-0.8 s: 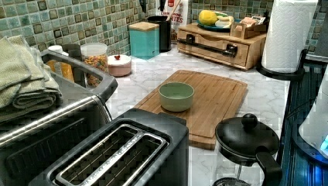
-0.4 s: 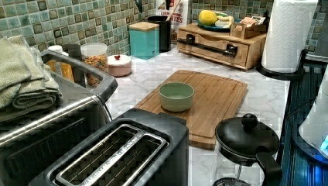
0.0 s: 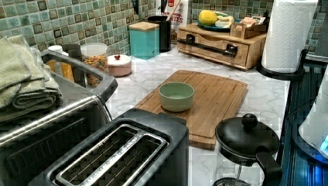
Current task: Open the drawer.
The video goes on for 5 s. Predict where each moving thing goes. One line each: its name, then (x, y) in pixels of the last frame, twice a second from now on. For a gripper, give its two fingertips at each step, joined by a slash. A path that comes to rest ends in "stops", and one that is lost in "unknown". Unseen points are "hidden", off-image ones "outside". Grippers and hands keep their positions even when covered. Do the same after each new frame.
black robot gripper: (137, 14)/(162, 12) (152, 25)/(172, 21) (164, 32)/(181, 27) (172, 31)/(188, 25) (182, 30)/(195, 24) (184, 37)/(197, 30) (187, 41)/(200, 33) (190, 44)/(203, 37) (192, 51)/(206, 43) (194, 58)/(208, 50) (193, 63)/(208, 56)

